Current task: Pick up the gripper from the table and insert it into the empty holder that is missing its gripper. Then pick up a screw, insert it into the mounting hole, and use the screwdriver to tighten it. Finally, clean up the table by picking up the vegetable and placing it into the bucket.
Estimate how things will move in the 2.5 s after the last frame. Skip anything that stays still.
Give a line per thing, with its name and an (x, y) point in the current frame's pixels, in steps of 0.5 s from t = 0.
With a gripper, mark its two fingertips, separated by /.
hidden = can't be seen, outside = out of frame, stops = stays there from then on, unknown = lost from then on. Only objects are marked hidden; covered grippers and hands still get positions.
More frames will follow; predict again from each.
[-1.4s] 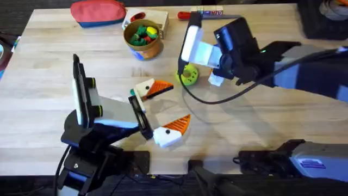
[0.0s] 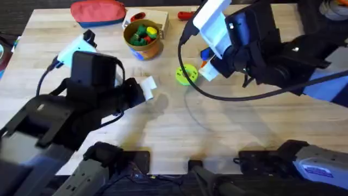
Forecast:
left gripper: (145, 88)/(120, 105) (148, 89)/(128, 110) (149, 87)/(133, 103) (148, 85)/(137, 93) (136, 43)/(126, 51) (137, 33)/(127, 40)

